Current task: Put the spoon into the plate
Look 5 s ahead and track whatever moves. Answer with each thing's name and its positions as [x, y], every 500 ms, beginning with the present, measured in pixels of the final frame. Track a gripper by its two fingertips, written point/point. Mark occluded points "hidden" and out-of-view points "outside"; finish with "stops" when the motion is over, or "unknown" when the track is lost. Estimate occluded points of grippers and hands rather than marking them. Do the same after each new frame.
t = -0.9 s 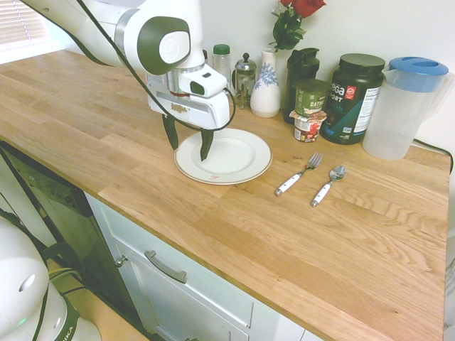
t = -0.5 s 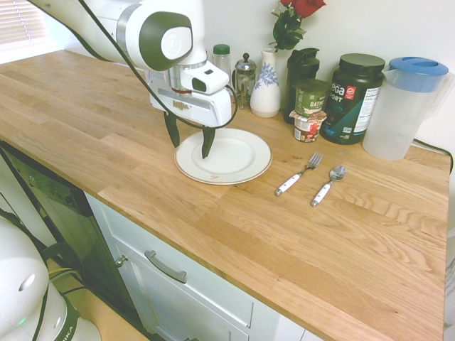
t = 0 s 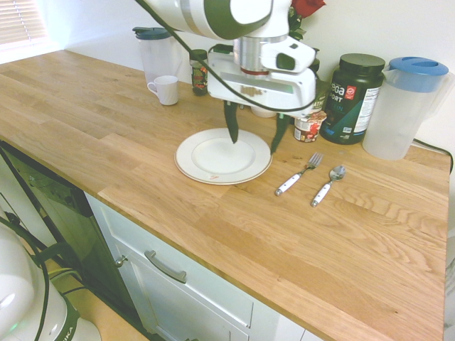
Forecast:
white-handled spoon: [328, 186] [328, 186] [328, 186] [328, 186] [328, 186] [328, 186] [330, 185] [272, 141] [233, 126] [229, 148] [235, 152]
gripper: [273, 150]/[239, 140] [330, 186]/[294, 173] [338, 198]/[303, 184] [339, 201]/[306, 187] [334, 198]/[312, 188] [326, 193]/[319, 190] [327, 190]/[325, 190] [301, 127]/[300, 126] [225, 132]/[224, 132] [227, 154]/[226, 153] [234, 157]/[233, 157]

